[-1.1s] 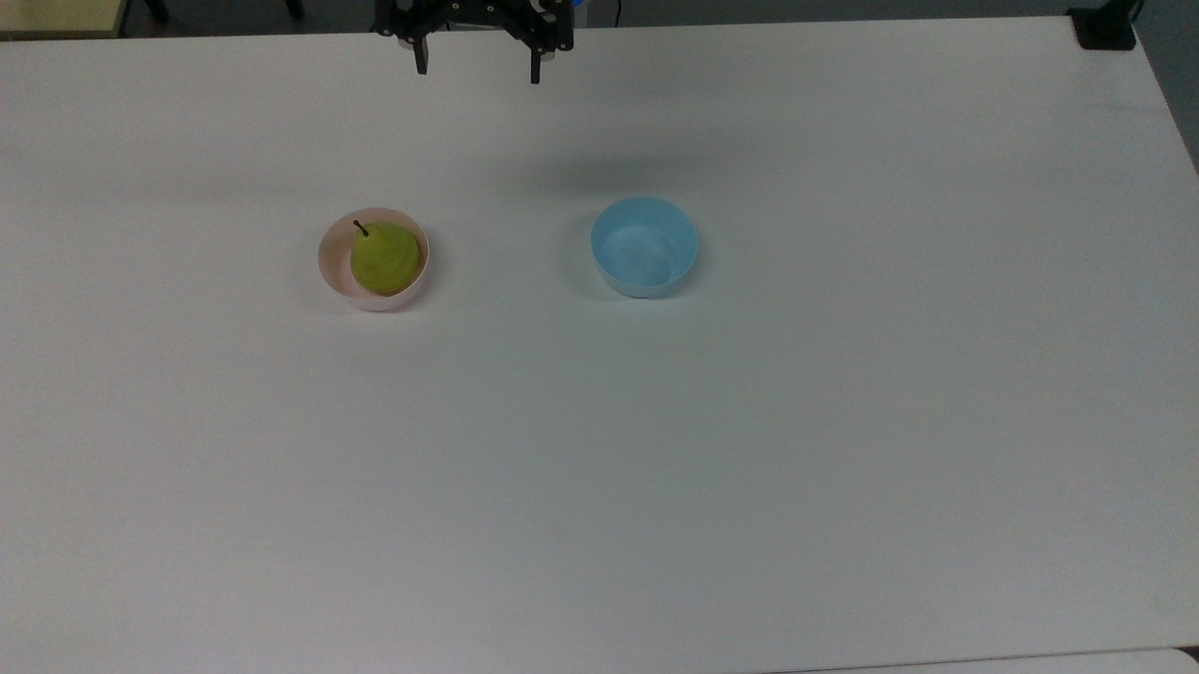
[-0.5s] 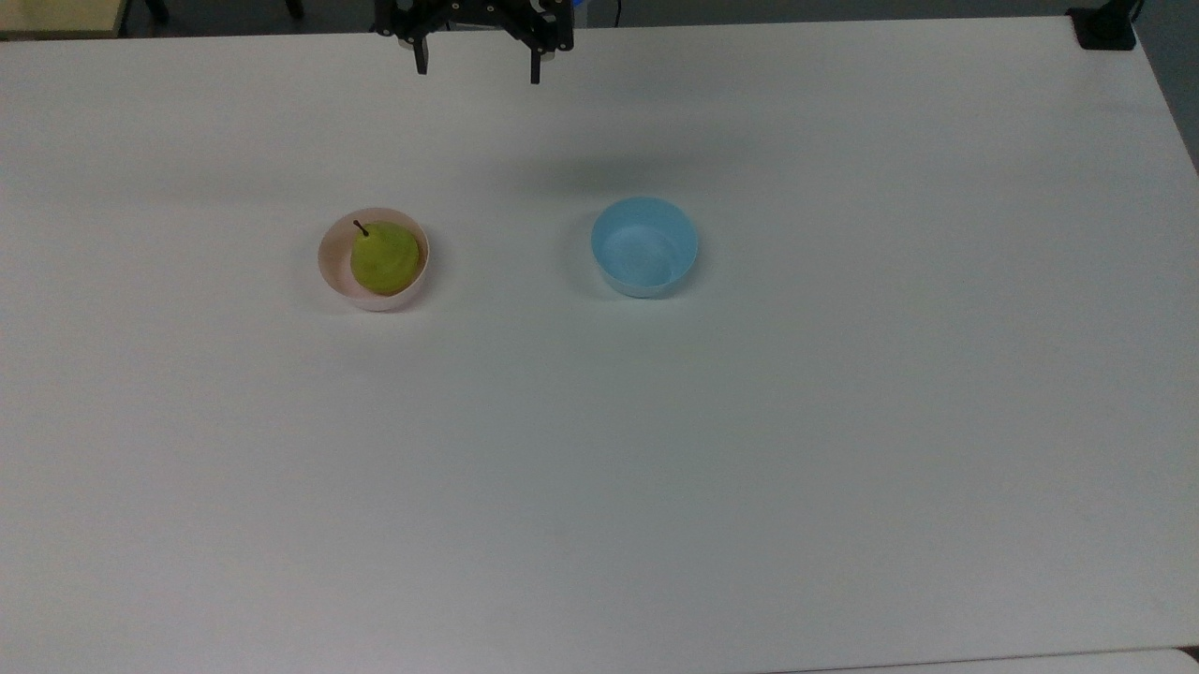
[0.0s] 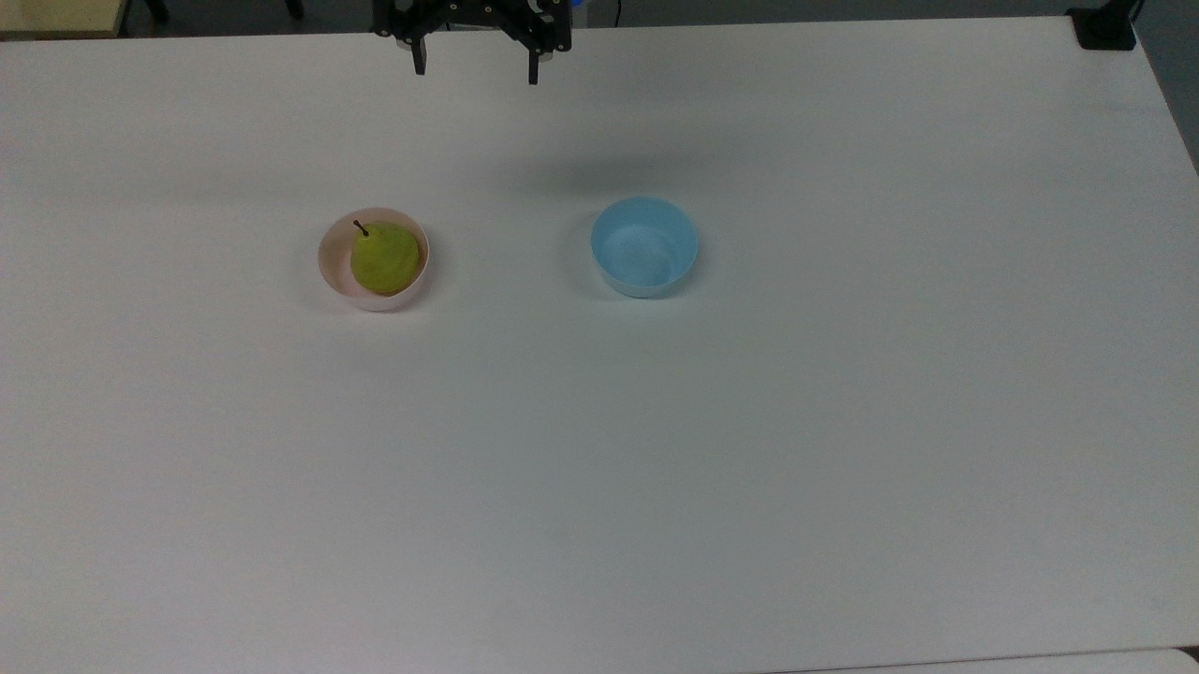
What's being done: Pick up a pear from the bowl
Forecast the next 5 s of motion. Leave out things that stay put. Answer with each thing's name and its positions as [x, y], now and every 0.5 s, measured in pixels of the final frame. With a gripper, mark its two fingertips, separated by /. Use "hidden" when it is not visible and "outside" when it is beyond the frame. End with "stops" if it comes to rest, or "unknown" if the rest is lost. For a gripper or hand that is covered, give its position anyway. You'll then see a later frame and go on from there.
green pear: [384, 258] [384, 258] [384, 258] [384, 258] [382, 259] [376, 260] [375, 259] [360, 235] [304, 222] [204, 244] [179, 277]
black two-finger gripper: [420, 73]/[532, 82] [416, 97]/[528, 102] [393, 135]/[501, 136] [345, 179]/[445, 178] [326, 217]/[414, 215] [337, 246]/[403, 244] [341, 253]/[401, 251] [324, 227]/[387, 226] [268, 212]/[334, 213] [165, 234]/[231, 238] [141, 265]/[205, 271]

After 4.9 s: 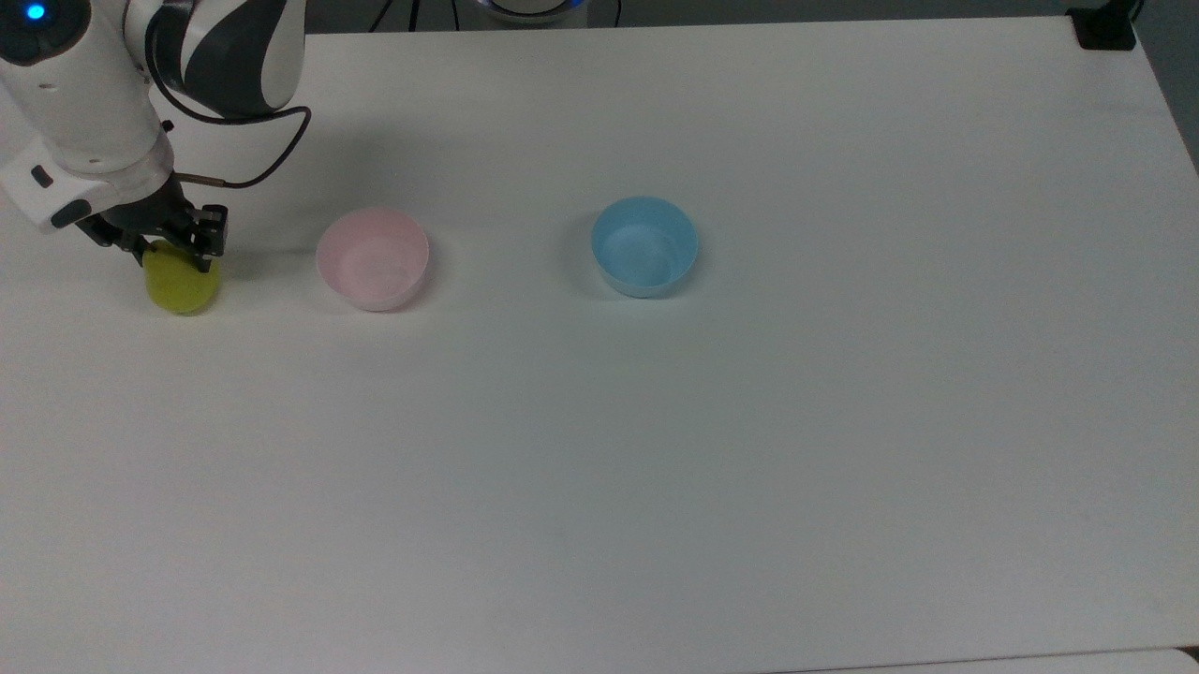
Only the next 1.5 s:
black two-finger gripper: [142, 264]/[204, 271] [159, 253]/[240, 259] [248, 214]/[355, 222] [367, 176]/[478, 191]

